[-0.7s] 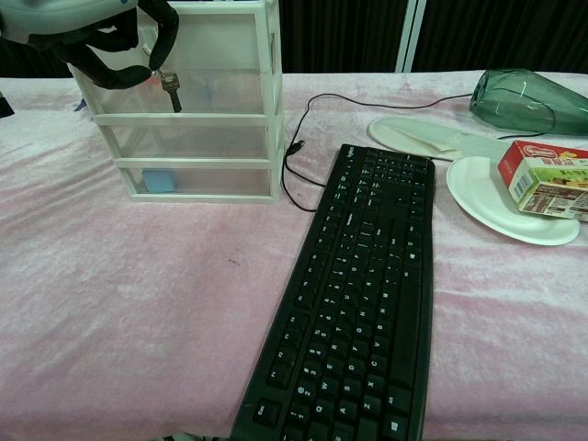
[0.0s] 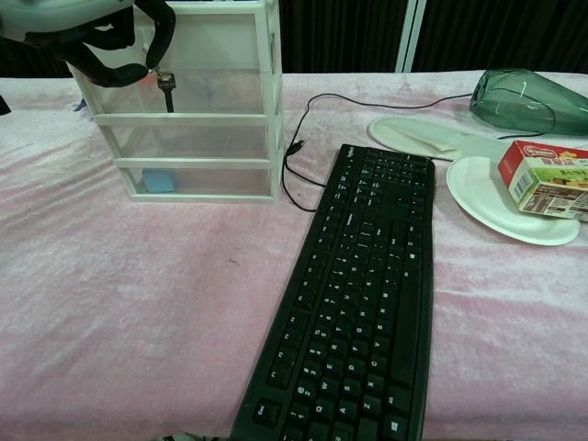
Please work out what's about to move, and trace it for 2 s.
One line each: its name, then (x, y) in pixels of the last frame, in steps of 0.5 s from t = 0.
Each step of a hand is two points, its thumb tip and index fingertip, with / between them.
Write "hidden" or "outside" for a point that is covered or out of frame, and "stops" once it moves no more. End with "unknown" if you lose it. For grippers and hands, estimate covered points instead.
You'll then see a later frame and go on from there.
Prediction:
robot hand: (146, 71)/(151, 66) (143, 72)/(148, 67) (131, 82)/(139, 69) (105, 102)/(121, 70) (77, 110)/(96, 73)

